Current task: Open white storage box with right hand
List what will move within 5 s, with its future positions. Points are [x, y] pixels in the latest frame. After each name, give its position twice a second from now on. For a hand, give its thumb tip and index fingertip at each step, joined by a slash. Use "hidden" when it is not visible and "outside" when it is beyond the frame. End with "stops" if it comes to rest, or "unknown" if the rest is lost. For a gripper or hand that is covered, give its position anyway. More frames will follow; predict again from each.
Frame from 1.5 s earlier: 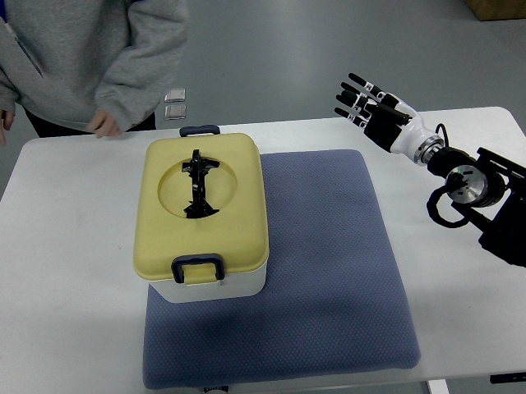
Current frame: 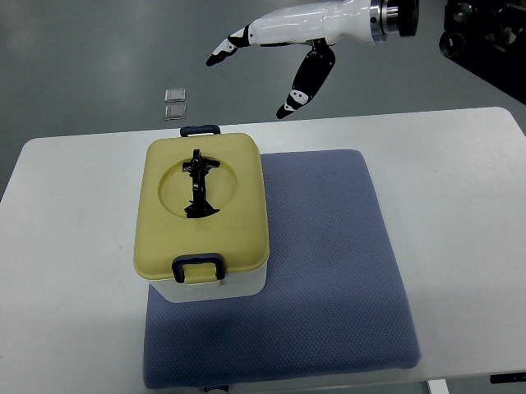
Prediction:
yellow lid with black handle: [201, 204] [201, 204] [201, 204] [201, 204] [201, 204] [196, 197] [214, 162] [320, 151] [392, 201] [342, 232] [335, 249]
white and black robot hand: [278, 116]/[207, 64] [258, 138]/[188, 88] [238, 161]/[169, 112] [219, 183]/[150, 135] [210, 189]/[150, 149] [201, 166]/[166, 155] [230, 122]/[204, 119] [333, 112]/[308, 109] [404, 174]/[382, 170] [335, 204]/[316, 204] [348, 224]/[290, 181]

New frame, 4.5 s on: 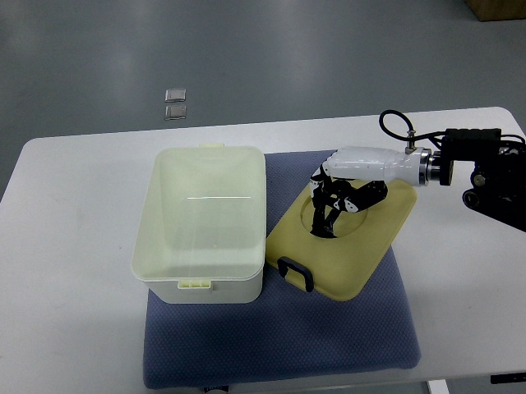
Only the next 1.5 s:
yellow lid with black handle: [342, 232] [335, 249] stops
white and black robot hand: [335, 204]/[316, 204] [348, 225]/[289, 181] [349, 151]/[324, 94] [385, 84]/[357, 50]

